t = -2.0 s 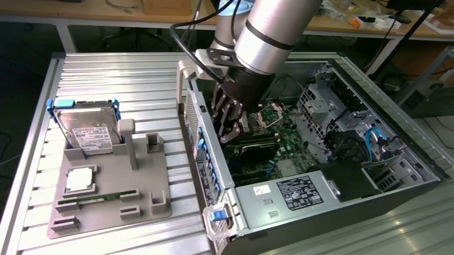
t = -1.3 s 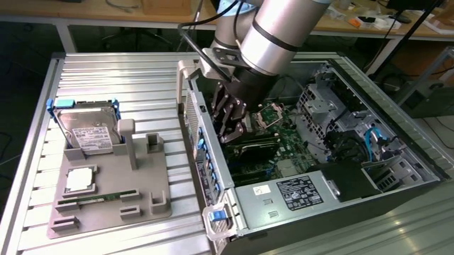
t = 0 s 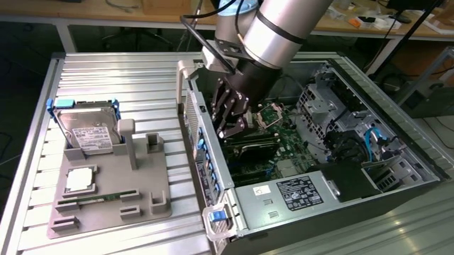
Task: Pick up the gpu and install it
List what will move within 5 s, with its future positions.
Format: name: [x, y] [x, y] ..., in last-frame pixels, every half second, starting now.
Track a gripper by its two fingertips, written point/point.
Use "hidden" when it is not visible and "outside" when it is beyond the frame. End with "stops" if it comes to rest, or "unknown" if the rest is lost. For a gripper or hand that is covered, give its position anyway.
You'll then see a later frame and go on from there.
gripper: [212, 132]/[216, 142] [214, 131]/[218, 141] [220, 134]/[222, 140] [220, 141]/[220, 142] [216, 142]/[216, 142] [217, 140]/[217, 140] [220, 140]/[220, 140] [223, 139]/[223, 139] [225, 139]/[225, 140] [228, 140]/[228, 140] [230, 139]/[230, 141]

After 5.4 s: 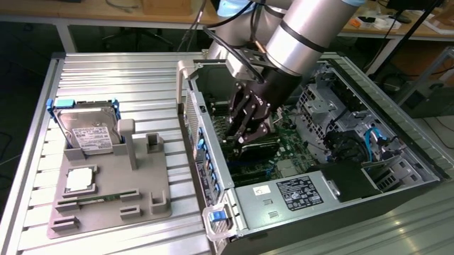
gripper: [230, 136]/[234, 145] [239, 133]/[247, 147] [247, 133]/[254, 147] [255, 134]/[262, 148] [256, 136]/[263, 150] [254, 137]/[260, 151] [252, 138]/[258, 152] [250, 139]/[256, 153] [249, 140]/[254, 154] [250, 143]/[253, 151] [250, 144]/[253, 150]

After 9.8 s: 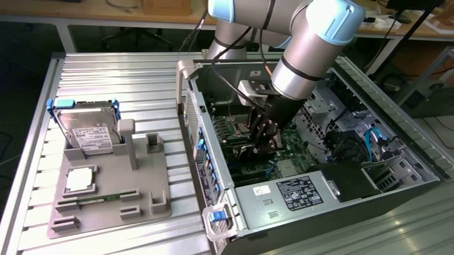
gripper: [247, 149]/[249, 155] [247, 149]/[249, 155] [246, 148]/[249, 155] [247, 140]/[253, 154] [249, 132]/[257, 149] [251, 135]/[255, 145] [252, 139]/[253, 141] [248, 140]/[248, 140] [244, 139]/[244, 139] [233, 138]/[233, 138] [224, 138]/[224, 138]

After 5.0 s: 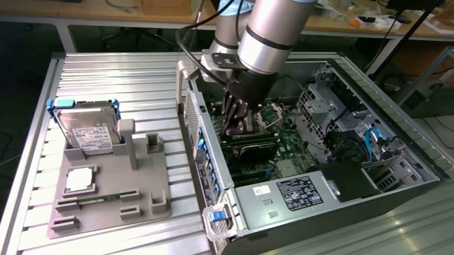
gripper: [224, 138]/[224, 138] [220, 138]/[220, 138] [219, 137]/[219, 137] [217, 137]/[217, 137] [217, 138]/[217, 138] [217, 138]/[217, 138] [219, 138]/[220, 138] [221, 139]/[221, 139] [219, 142]/[219, 142] stops

